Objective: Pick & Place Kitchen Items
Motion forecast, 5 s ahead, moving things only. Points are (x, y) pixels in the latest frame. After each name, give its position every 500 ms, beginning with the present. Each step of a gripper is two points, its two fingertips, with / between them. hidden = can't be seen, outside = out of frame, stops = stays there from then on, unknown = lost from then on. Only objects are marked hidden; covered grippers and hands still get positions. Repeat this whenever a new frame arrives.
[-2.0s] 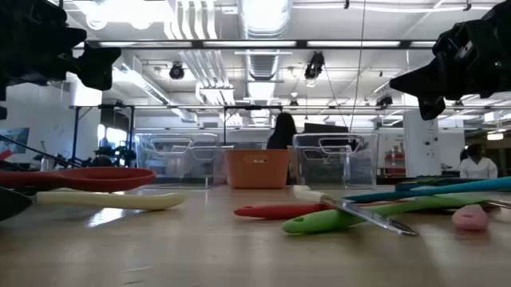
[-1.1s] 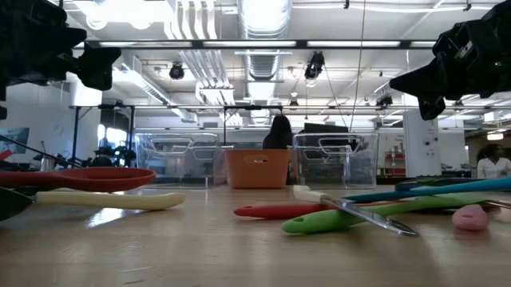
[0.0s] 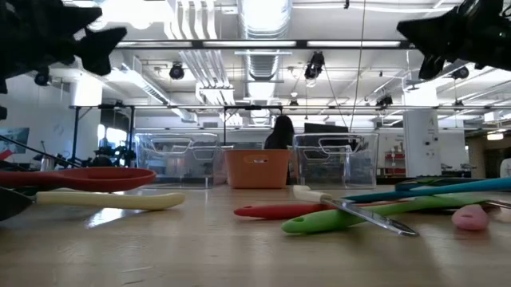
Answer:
robot's left gripper: (125, 34)/(102, 16) outside (120, 11)/outside (122, 14)/outside (125, 22)/outside (131, 37)/(117, 13) (129, 31)/(117, 9) (130, 35)/(120, 14) (132, 38)/(122, 17) (134, 43)/(124, 21) (134, 44)/(124, 22)
robot's right gripper: (397, 25)/(397, 26) (405, 7)/(405, 7) outside (341, 4)/(340, 5) (387, 27)/(387, 27) (382, 35)/(384, 38) (381, 53)/(400, 68) (368, 92)/(385, 109) (352, 115)/(373, 133) (364, 133)/(387, 138) (377, 159)/(403, 162)

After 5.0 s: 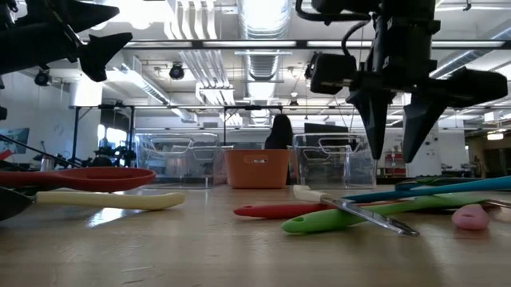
metal table knife: (447, 193) (447, 193) (447, 193) (447, 193) (447, 193) (447, 193) (444, 190) (443, 189) (431, 170) (407, 132) (352, 77)
robot's right gripper: (377, 159)/(403, 162) (372, 182)/(396, 186) (373, 187)/(397, 192) (376, 189)/(400, 193) (390, 196)/(414, 199) (405, 222)/(430, 223) (417, 220)/(421, 220) (409, 202)/(413, 202) (405, 195)/(409, 195) (363, 145)/(367, 146) (315, 89)/(318, 90)

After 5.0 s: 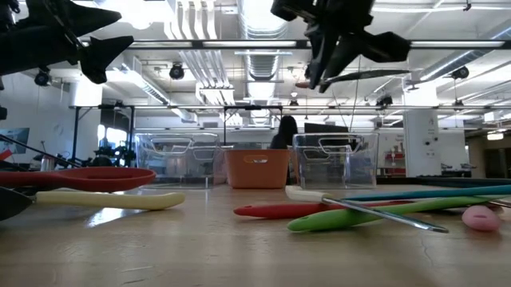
metal table knife: (352, 77) (290, 90) (267, 94) (260, 125) (256, 146) (258, 157) (260, 163) (259, 166) stops
robot's right gripper: (315, 89)/(318, 90) (275, 91)/(277, 92) (260, 80)/(262, 81) (258, 114)/(259, 115) (248, 137)/(250, 138) (253, 145)/(255, 145) (258, 154)/(260, 154) (258, 155)/(263, 157) (255, 148)/(264, 151) (271, 93)/(278, 97) (303, 42)/(308, 46)

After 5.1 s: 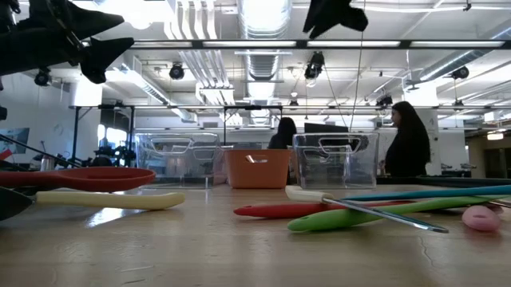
white-handled knife: (360, 208) (360, 208) (360, 208) (360, 208) (360, 208) (360, 208) (360, 208) (360, 207) (366, 205) (377, 204) (375, 181)
robot's right gripper: (307, 31)/(311, 37) outside outside outside/(386, 7) (343, 85)/(362, 94) (309, 132)/(346, 144) (315, 183)/(353, 188) (325, 202)/(357, 204) (331, 224)/(355, 225) (353, 235)/(362, 235) (353, 220)/(362, 220)

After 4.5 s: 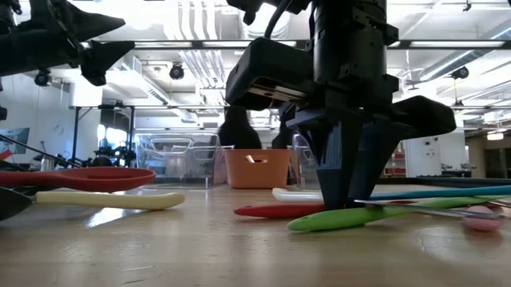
white-handled knife: (377, 204) (375, 181) (374, 158) (372, 136) (298, 104) (284, 104) (271, 104) (262, 116) (258, 141) (256, 156) (257, 163)
robot's right gripper: (353, 235)/(362, 235) (353, 220)/(362, 220) (363, 204)/(371, 204) (332, 144)/(340, 146) (288, 106)/(293, 108) (271, 101)/(275, 102) (257, 97)/(260, 99) (255, 114)/(258, 116) (251, 150)/(253, 151) (253, 164)/(256, 165) (251, 164)/(259, 166)

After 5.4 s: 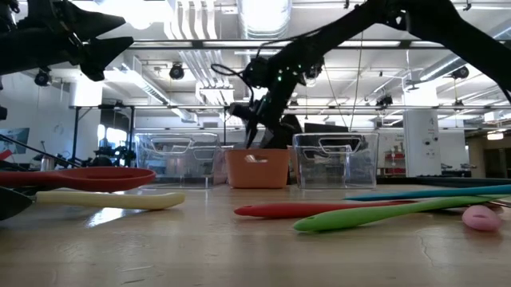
robot's left gripper: (135, 48)/(128, 31) (135, 49)/(128, 32) (136, 52)/(129, 34) (136, 53)/(129, 35) (136, 54)/(129, 36) (137, 58)/(130, 40) (137, 61)/(131, 44) stops
robot's right gripper: (246, 148)/(256, 152) (266, 109)/(273, 111) (292, 65)/(295, 67) (352, 30)/(356, 32) (439, 1)/(446, 4) (467, 0)/(474, 3) (492, 9)/(507, 15) (507, 91)/outside outside outside outside

